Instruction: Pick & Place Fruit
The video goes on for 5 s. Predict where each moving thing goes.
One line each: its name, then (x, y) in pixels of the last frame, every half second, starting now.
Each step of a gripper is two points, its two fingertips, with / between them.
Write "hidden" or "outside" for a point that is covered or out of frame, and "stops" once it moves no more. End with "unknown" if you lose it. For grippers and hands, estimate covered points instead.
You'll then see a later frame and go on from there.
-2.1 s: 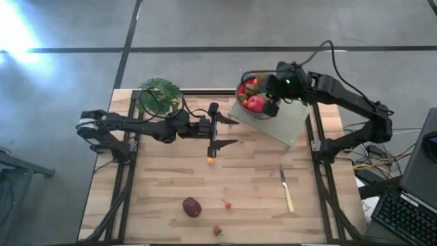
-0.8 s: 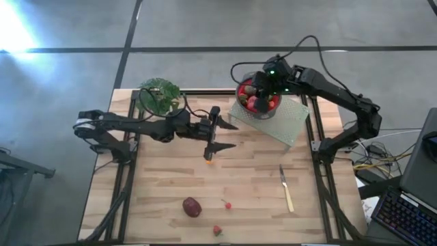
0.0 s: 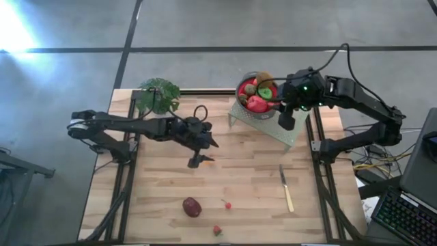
small orange fruit: (210, 161) (210, 161) (211, 161) (211, 162) (211, 162) (213, 163) (227, 147) (233, 135) (237, 124) (246, 123) (250, 124)
robot's left gripper: (218, 147)/(214, 160) (212, 151)/(209, 163) (212, 154)/(210, 166) (213, 156)/(210, 167) (212, 158)/(211, 165) (216, 162)/(215, 168) (231, 148)/(229, 151) (238, 136)/(236, 140) (241, 122)/(241, 127) (251, 121)/(251, 126) (255, 122)/(254, 127)
robot's right gripper: (269, 107)/(270, 102) (271, 108)/(272, 106) (272, 109)/(272, 107) (272, 109)/(272, 106) (272, 108)/(272, 107) (271, 112)/(271, 112) (258, 124)/(258, 124) (249, 130)/(250, 126) (249, 134)/(249, 121) (249, 135)/(249, 120) (249, 131)/(249, 122)

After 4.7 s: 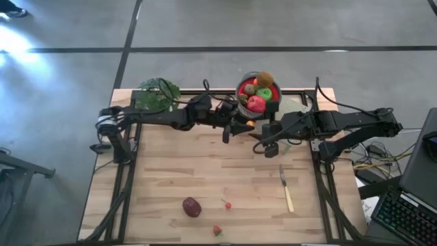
small orange fruit: (251, 124) (250, 124) (250, 125) (250, 124) (254, 118) (262, 99) (268, 87) (273, 90) (272, 95) (268, 100) (268, 100)
robot's left gripper: (255, 122)/(254, 127) (255, 121)/(254, 127) (255, 121)/(254, 127) (255, 122)/(252, 134) (255, 123)/(250, 138) (255, 123)/(250, 137) (255, 124)/(250, 137) (255, 124)/(250, 137) (255, 124)/(250, 137) (252, 131)/(247, 146) (240, 153)/(231, 169)
robot's right gripper: (249, 134)/(249, 121) (248, 129)/(249, 123) (248, 129)/(248, 124) (248, 130)/(248, 124) (252, 122)/(253, 115) (258, 102)/(261, 96) (265, 89)/(268, 85) (269, 92)/(272, 88) (269, 97)/(272, 92) (268, 94)/(274, 86) (268, 103)/(272, 96)

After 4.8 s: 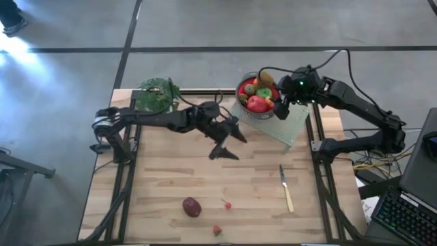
dark purple fruit: (192, 207) (192, 207) (192, 207) (193, 207) (193, 208) (196, 203) (201, 193) (205, 182) (216, 155) (227, 123) (236, 105)
robot's left gripper: (246, 143)/(239, 159) (219, 164)/(208, 181) (200, 184)/(187, 201) (195, 190)/(183, 207) (196, 195)/(184, 210) (200, 197)/(187, 212) (202, 198)/(192, 211) (208, 180)/(201, 194) (220, 154)/(217, 169) (230, 121)/(229, 136) (237, 84)/(240, 99)
robot's right gripper: (269, 99)/(274, 90) (266, 113)/(268, 106) (265, 112)/(266, 107) (265, 113)/(267, 107) (263, 112)/(266, 106) (264, 111)/(265, 107) (264, 110)/(265, 108) (257, 121)/(257, 121) (248, 134)/(248, 133) (263, 122)/(265, 117) (281, 101)/(282, 100)

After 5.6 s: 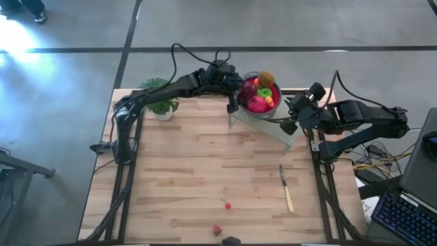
robot's left gripper: (245, 85)/(247, 100) (245, 82)/(246, 98) (245, 82)/(246, 98) (245, 77)/(245, 96) (248, 77)/(248, 96) (250, 77)/(250, 100) (224, 87)/(224, 110) (203, 110)/(203, 132) (196, 131)/(196, 152) (197, 135)/(198, 155) (198, 141)/(199, 159)
robot's right gripper: (285, 100)/(286, 99) (284, 102)/(286, 99) (284, 101)/(286, 100) (284, 102)/(286, 100) (284, 102)/(286, 99) (284, 102)/(286, 100) (282, 104)/(285, 101) (273, 118)/(276, 113) (254, 165)/(254, 163) (243, 190)/(243, 188) (236, 200)/(237, 192)

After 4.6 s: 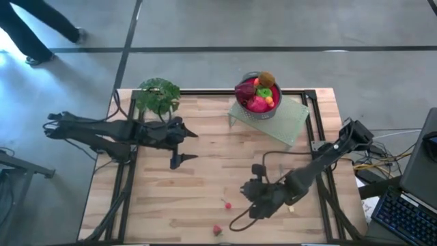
robot's right gripper: (241, 192)/(241, 189) (236, 202)/(237, 193) (232, 209)/(233, 199) (226, 212)/(227, 204) (224, 209)/(226, 200) (225, 207)/(226, 202) (235, 190)/(236, 186) (248, 189)/(248, 186) (239, 200)/(240, 192) (240, 198)/(243, 190) (244, 195)/(245, 190)

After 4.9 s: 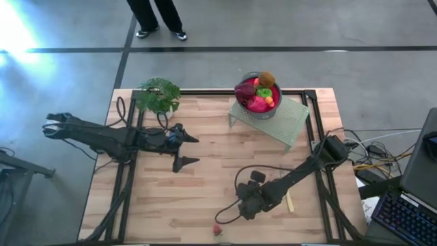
robot's left gripper: (199, 142)/(200, 160) (199, 142)/(200, 160) (199, 142)/(200, 160) (199, 142)/(200, 160) (199, 142)/(200, 160) (199, 142)/(200, 160) (199, 142)/(200, 160) (199, 142)/(200, 160) (199, 142)/(200, 160) (200, 140)/(200, 159) (206, 163)/(199, 182)
robot's right gripper: (243, 195)/(245, 190) (244, 194)/(246, 189) (245, 193)/(246, 188) (245, 173)/(246, 167) (256, 127)/(258, 122) (263, 96)/(267, 93) (266, 92)/(270, 89) (263, 95)/(268, 90) (255, 99)/(261, 93) (254, 124)/(257, 118) (262, 140)/(263, 136)

